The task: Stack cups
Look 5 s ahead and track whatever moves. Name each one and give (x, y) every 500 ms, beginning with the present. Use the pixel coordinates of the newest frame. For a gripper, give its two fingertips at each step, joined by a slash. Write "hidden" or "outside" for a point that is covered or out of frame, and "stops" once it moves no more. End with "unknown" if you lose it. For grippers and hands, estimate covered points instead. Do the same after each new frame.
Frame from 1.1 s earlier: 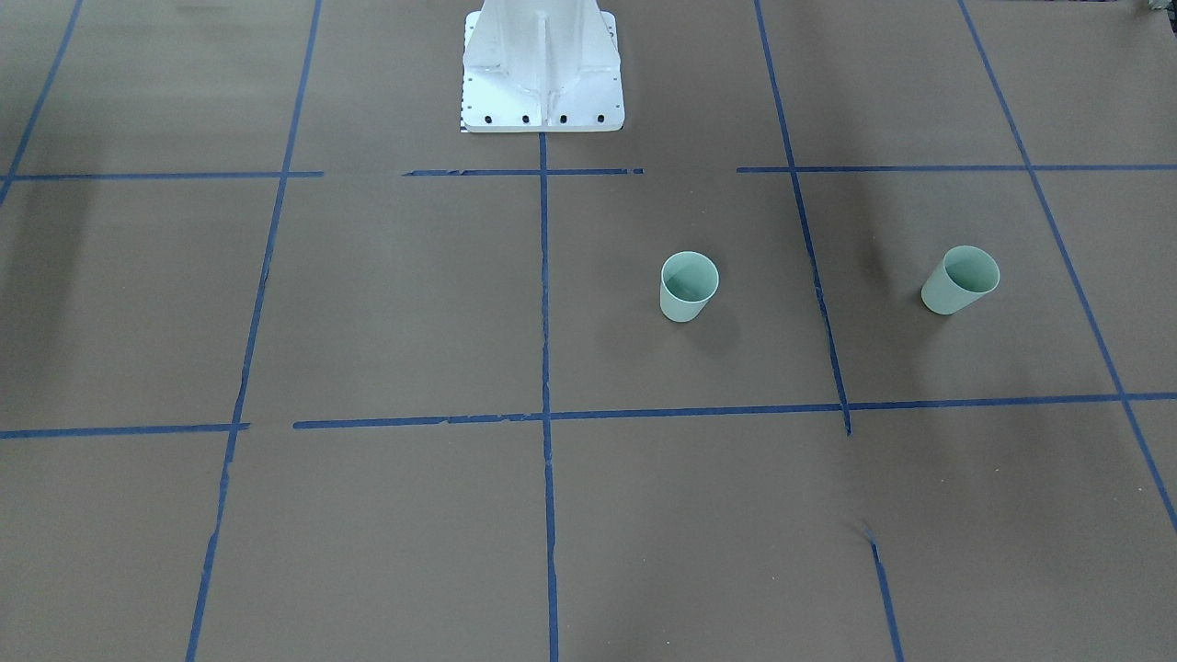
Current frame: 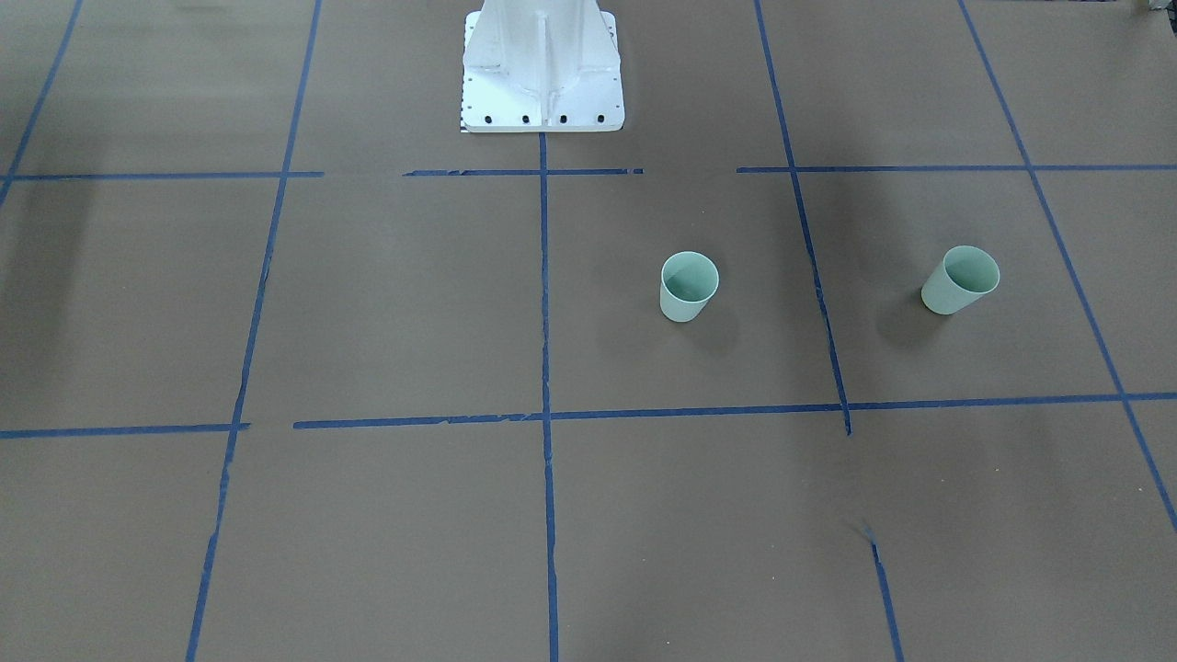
mint green cup: (960, 279) (960, 279) (960, 280) (960, 281) (954, 278) (924, 274) (829, 264) (730, 252) (703, 252) (698, 253) (690, 281)
robot's left gripper: outside (1102, 267)/(1039, 261) (1033, 274)/(976, 274) (1003, 276)/(969, 277) (984, 277)/(983, 277) (962, 267)/(961, 267) (849, 262)/(848, 263) (750, 240)/(748, 241) (728, 243)/(726, 243) (723, 243)/(720, 244) (737, 240)/(709, 252)

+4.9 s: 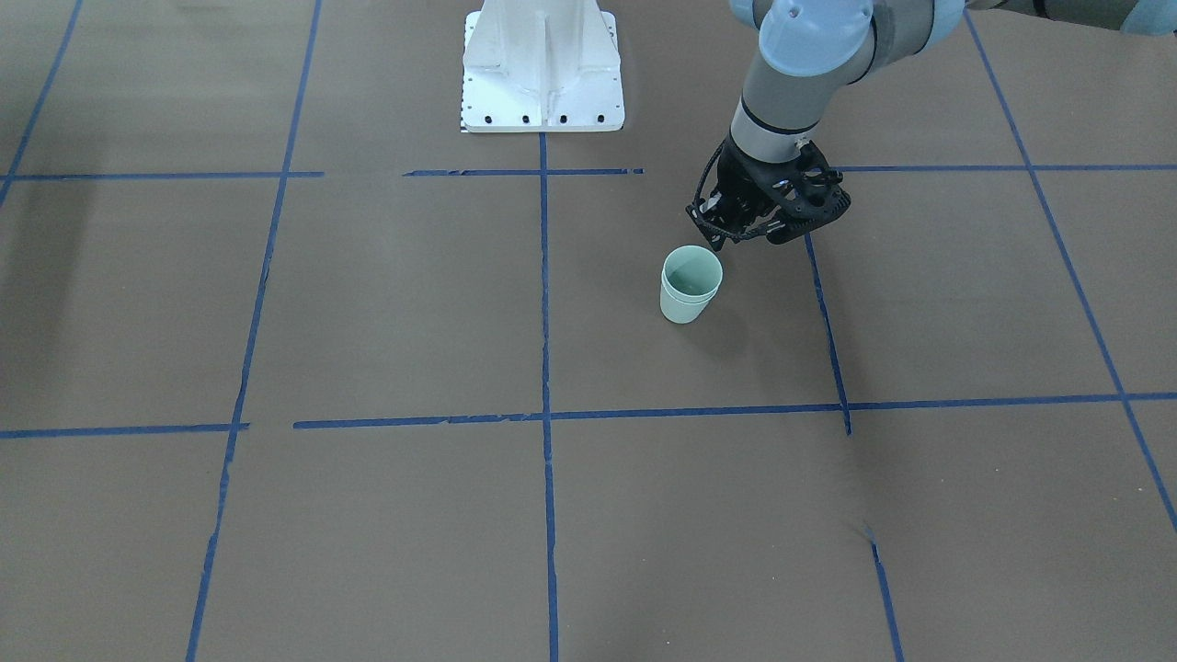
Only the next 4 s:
robot's left gripper: (725, 242)/(716, 246) (761, 230)/(703, 251) (867, 250)/(801, 256) (1127, 242)/(1049, 234) outside outside stops

